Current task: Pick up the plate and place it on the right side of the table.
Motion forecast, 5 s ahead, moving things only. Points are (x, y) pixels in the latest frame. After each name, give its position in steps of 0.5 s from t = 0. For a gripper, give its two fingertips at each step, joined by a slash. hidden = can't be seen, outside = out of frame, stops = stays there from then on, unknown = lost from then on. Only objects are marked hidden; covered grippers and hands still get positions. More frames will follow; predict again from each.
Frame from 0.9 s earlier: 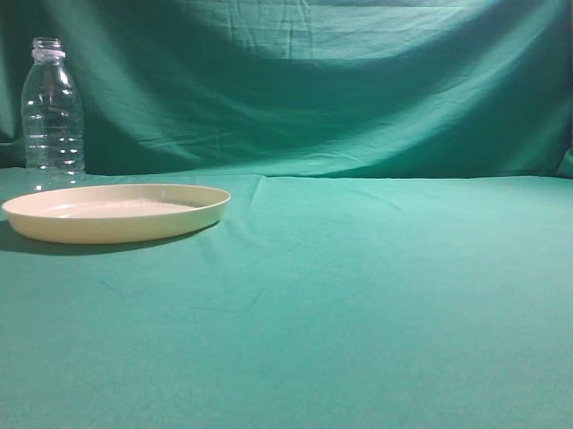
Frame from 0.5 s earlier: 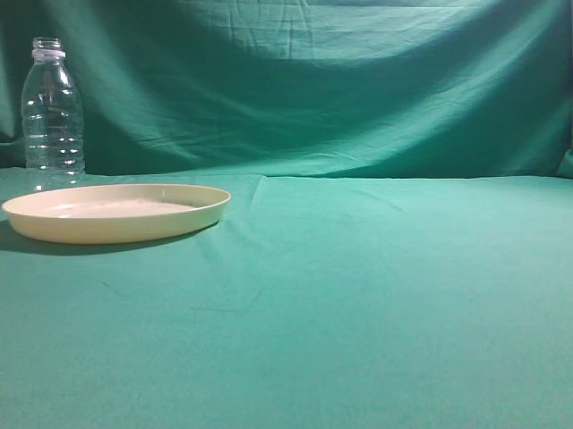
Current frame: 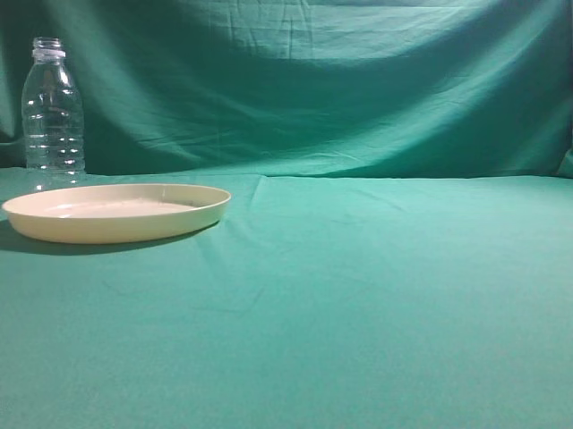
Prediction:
cream plate: (116, 213) (116, 213) (116, 213) (116, 213) (116, 213) (116, 213) (116, 213) (117, 213) (131, 208) (298, 143) (484, 166)
black robot gripper: outside outside outside outside (372, 30)/(383, 33) (221, 132)/(261, 134) (174, 190)/(243, 188) (179, 212)/(241, 212) (229, 197)/(240, 196) (367, 107)/(377, 104) outside

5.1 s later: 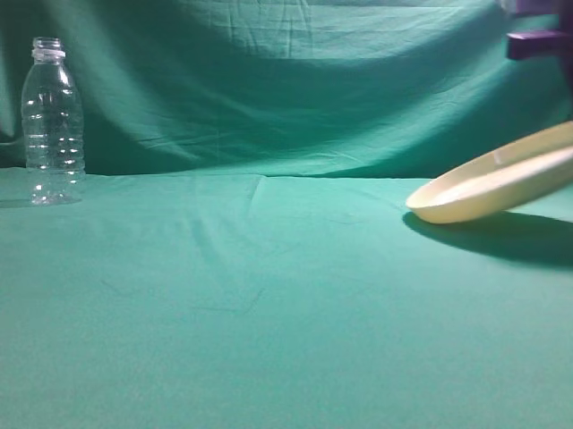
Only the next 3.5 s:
cream plate: (514, 172) (535, 213) stops

